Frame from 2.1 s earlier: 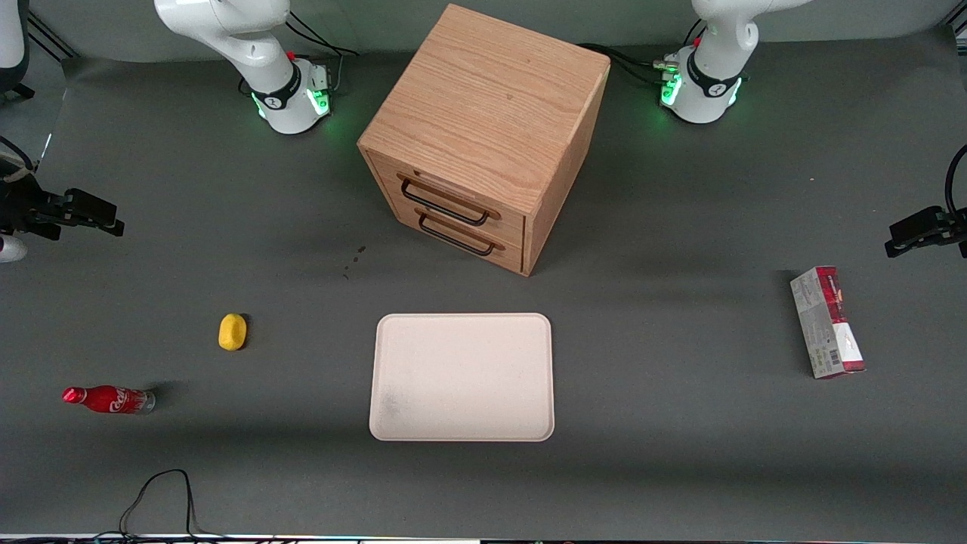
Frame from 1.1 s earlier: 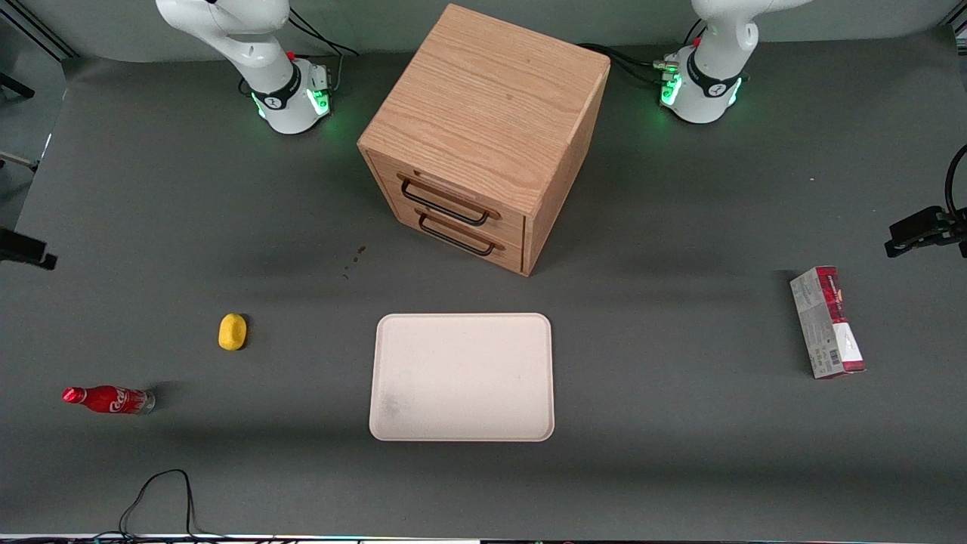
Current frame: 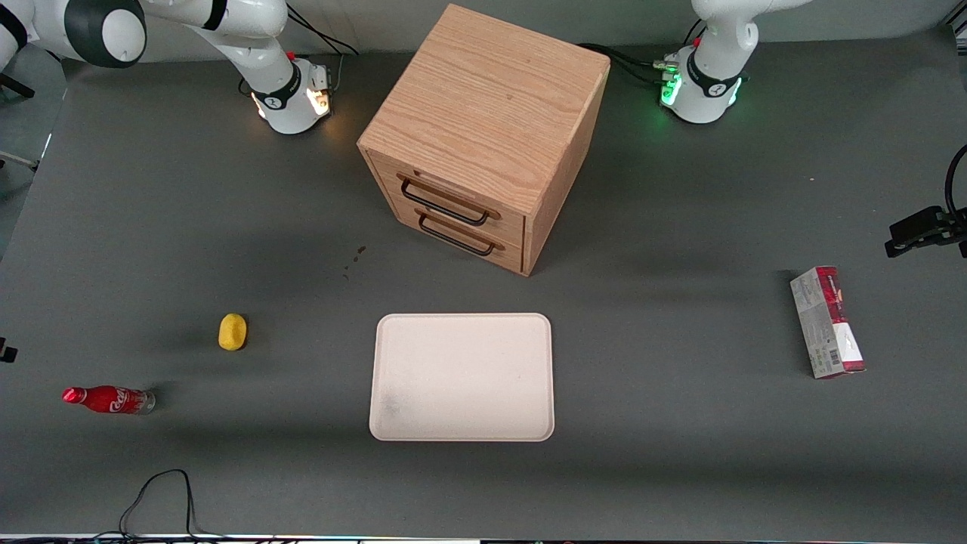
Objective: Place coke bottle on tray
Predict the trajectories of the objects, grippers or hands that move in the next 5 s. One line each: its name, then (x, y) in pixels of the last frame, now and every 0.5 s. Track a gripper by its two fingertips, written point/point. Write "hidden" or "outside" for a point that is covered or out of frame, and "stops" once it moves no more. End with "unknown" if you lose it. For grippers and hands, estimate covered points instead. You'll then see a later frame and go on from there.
red coke bottle: (112, 399) (112, 399) (112, 399) (112, 399) (112, 399) (91, 387) (70, 375) (48, 363) (8, 324) (126, 312) (282, 308)
gripper: outside/(14, 357) (11, 381)/(62, 378) (46, 391)/(92, 388) (49, 393)/(96, 390) (54, 395)/(99, 392) (72, 396)/(94, 395) (72, 396)/(87, 395) outside/(13, 352) outside (58, 313)/(82, 307) (249, 290)/(270, 287)

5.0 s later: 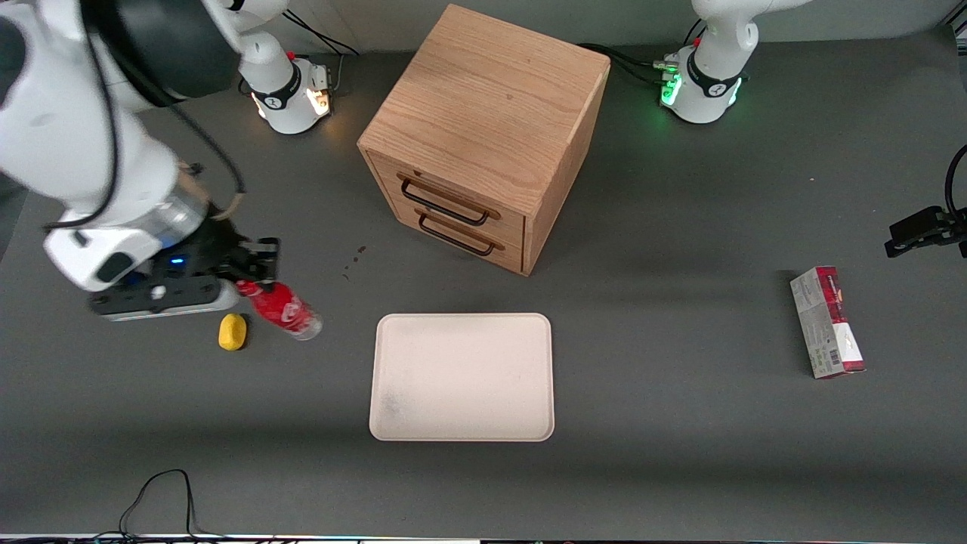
red coke bottle: (281, 308) (350, 328) (380, 371) (389, 388) stops
gripper: (247, 290)/(268, 288) (321, 314)/(341, 311) (359, 364)/(377, 361) (373, 383)/(389, 380) (366, 387)/(398, 381) (313, 341)/(368, 332) (219, 271)/(282, 269) (116, 252)/(175, 258) (83, 236)/(140, 241) (59, 234)/(117, 235) (56, 233)/(115, 235)

